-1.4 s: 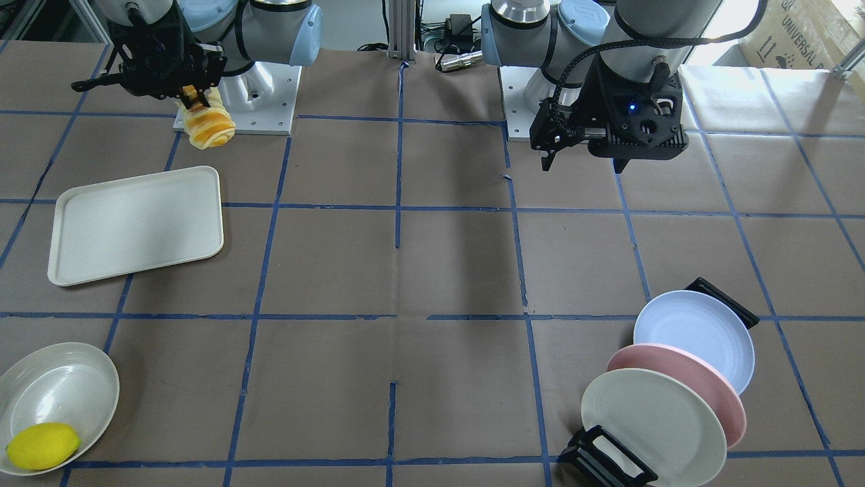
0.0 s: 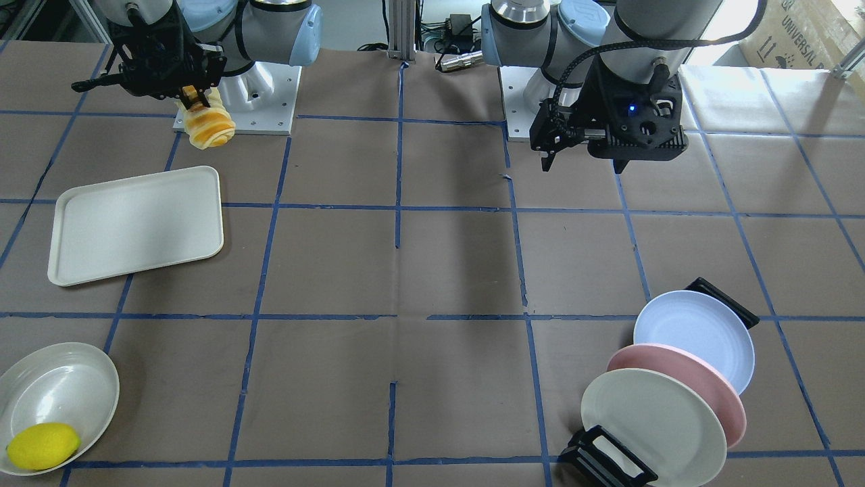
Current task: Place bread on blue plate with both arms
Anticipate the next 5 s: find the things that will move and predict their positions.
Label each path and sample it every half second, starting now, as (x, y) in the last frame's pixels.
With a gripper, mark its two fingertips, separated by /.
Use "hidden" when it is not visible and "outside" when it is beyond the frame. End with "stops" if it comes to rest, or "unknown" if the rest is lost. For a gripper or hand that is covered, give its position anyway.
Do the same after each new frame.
striped bread roll: (207, 120) (185, 147) (163, 175) (142, 202) (140, 208) (140, 214) stops
blue plate: (693, 344) (693, 344) (693, 344) (693, 344) (693, 344) (693, 344) (693, 344) (694, 343) (697, 338) (693, 327) (637, 284)
robot's left gripper: (612, 170)/(547, 167) (614, 189)/(550, 186) (681, 242)/(615, 235) (762, 264)/(701, 253) (810, 300)/(758, 283) (775, 343)/(740, 328) (763, 353)/(733, 340) (745, 350)/(725, 342) (734, 346)/(732, 345) (747, 335)/(745, 334) (760, 279)/(757, 278)
robot's right gripper: (206, 106)/(192, 109) (197, 112)/(185, 116) (144, 163)/(132, 167) (136, 194)/(124, 198) (145, 192)/(101, 206) (145, 192)/(98, 207) (132, 190)/(89, 203) (130, 178)/(87, 192) (179, 139)/(133, 149) (230, 116)/(183, 123) (227, 117)/(180, 126)

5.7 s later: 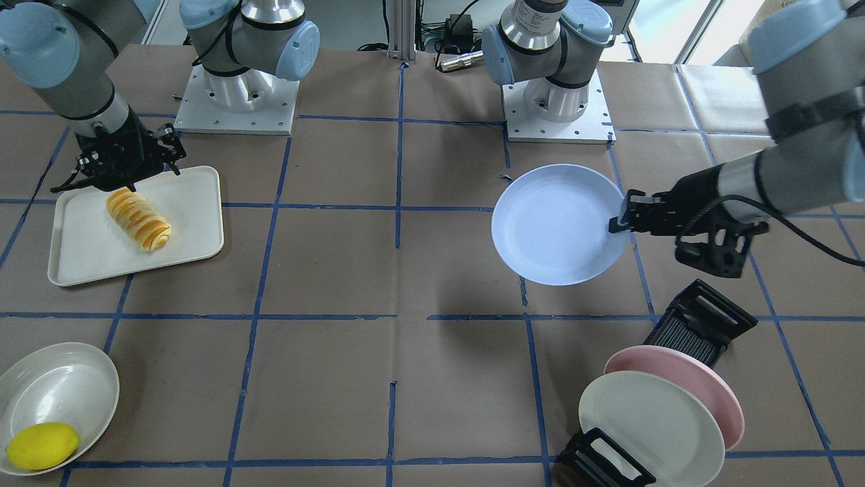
striped bread roll: (139, 219) (139, 219) (145, 222) (176, 223) (215, 223) (270, 237) (336, 261) (383, 280) (392, 287) (402, 294) (408, 299)
blue plate: (561, 225) (449, 273) (406, 299) (396, 308) (393, 313) stops
robot's left gripper: (611, 230)/(608, 229) (496, 270)/(493, 269) (449, 296)/(446, 296) (463, 301)/(435, 300) (555, 272)/(503, 270) (631, 200)/(568, 197) (639, 190)/(574, 187) (644, 177)/(578, 174) (648, 165)/(582, 162) (643, 169)/(577, 166) (639, 171)/(574, 168)
robot's right gripper: (174, 173)/(133, 188) (149, 209)/(112, 227) (153, 213)/(122, 230) (144, 213)/(132, 217) (200, 213)/(194, 215) (275, 224)/(269, 225) (378, 274)/(373, 276) (399, 299)/(385, 304) (414, 299)/(366, 318) (386, 304)/(333, 323) (267, 258)/(201, 280)

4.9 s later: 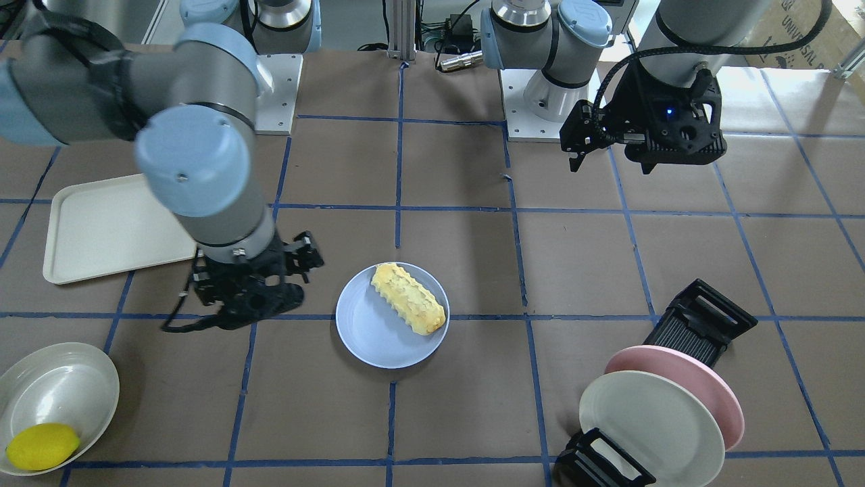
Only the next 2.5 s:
robot's right gripper: (309, 280)/(247, 301) (206, 185)/(138, 205) (205, 141)/(137, 157) stops

